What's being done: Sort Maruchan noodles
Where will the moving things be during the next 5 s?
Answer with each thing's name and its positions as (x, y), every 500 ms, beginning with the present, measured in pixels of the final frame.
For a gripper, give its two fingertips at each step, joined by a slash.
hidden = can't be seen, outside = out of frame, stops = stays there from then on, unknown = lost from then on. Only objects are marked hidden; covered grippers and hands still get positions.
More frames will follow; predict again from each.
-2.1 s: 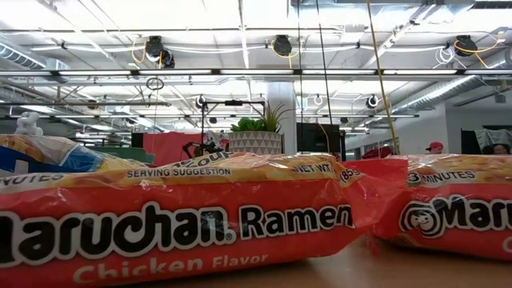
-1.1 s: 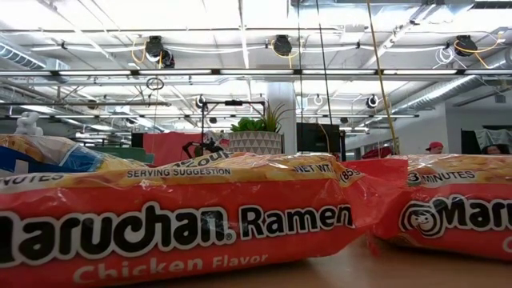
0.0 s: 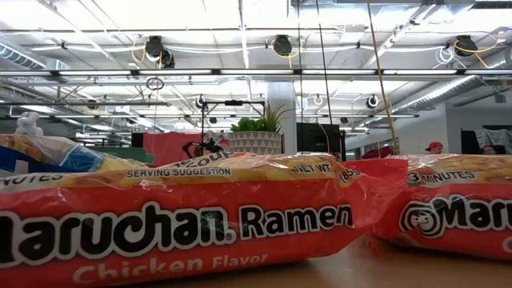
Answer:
blue snack bag: hidden hidden hidden hidden hidden hidden hidden hidden (286, 138) (280, 95) (288, 29)
robot's left gripper: outside outside outside (86, 49)/(80, 45) (82, 48)/(72, 40) (71, 24)/outside (66, 21)/outside (69, 21)/outside (88, 30)/(69, 10) (91, 30)/(72, 12) outside
robot's right gripper: outside outside outside (315, 96)/(320, 104) (322, 161)/(324, 152) (338, 189)/(341, 182) (332, 209)/(336, 204) (321, 200)/(322, 199) (310, 130)/(310, 130) (313, 57)/(313, 57) outside

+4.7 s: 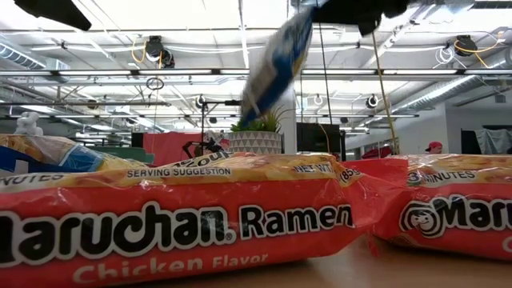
blue snack bag: (277, 67) (296, 3) hidden hidden hidden hidden hidden hidden hidden hidden hidden
robot's left gripper: (92, 27)/(73, 8) outside outside outside outside outside outside outside outside outside outside
robot's right gripper: (309, 15)/(309, 15) outside outside outside outside outside outside outside outside outside outside

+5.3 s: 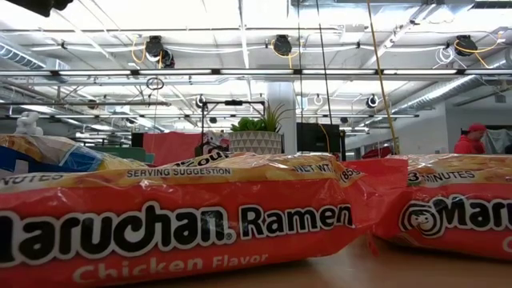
blue snack bag: hidden hidden (303, 0) (313, 0) (320, 0) (322, 0) (322, 0) hidden hidden hidden hidden

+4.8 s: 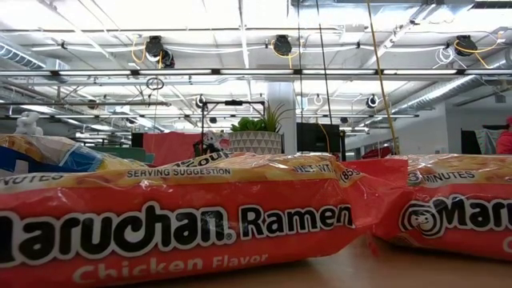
robot's right gripper: outside outside outside outside outside outside outside outside outside outside outside/(392, 13)

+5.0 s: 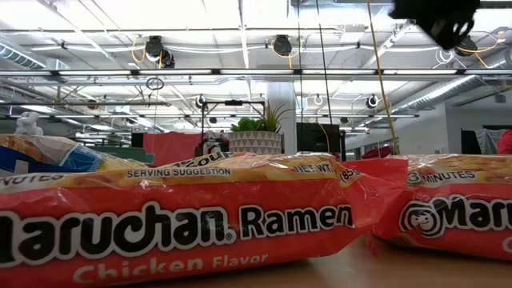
robot's left gripper: outside outside outside outside outside outside (33, 119)/(12, 128) (60, 153)/(37, 168) (79, 159)/(65, 173) (94, 167)/(80, 178) (100, 183)/(85, 194)
robot's right gripper: outside/(392, 13) (495, 42)/(453, 93) outside/(488, 120) (474, 77)/(438, 103) (470, 77)/(435, 102) (398, 7)/(376, 51) outside outside/(295, 17) outside outside outside

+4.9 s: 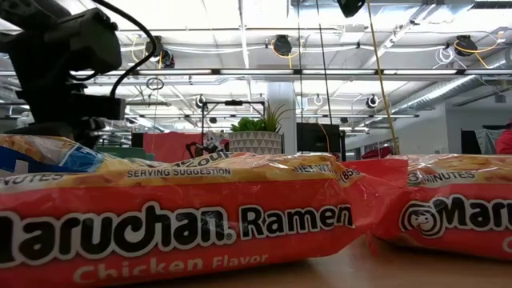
white and dark red snack bag: hidden (138, 174) (151, 154) (167, 125) (182, 104) (190, 89) (198, 59) (199, 50) (200, 42) (199, 30) (194, 13)
robot's left gripper: (95, 183)/(79, 195) (105, 185)/(98, 191) (132, 161)/(132, 161) (171, 94)/(171, 94) (184, 76)/(184, 76) (184, 66)/(184, 66) (192, 40)/(192, 40) (192, 31)/(192, 31) (192, 27)/(192, 28) outside outside
robot's right gripper: outside outside outside outside/(253, 11) (237, 54)/(247, 76) (235, 101)/(247, 112) (211, 41)/(219, 69) (211, 28)/(214, 52) (213, 32)/(214, 45) (216, 17)/(217, 31) outside/(212, 3)

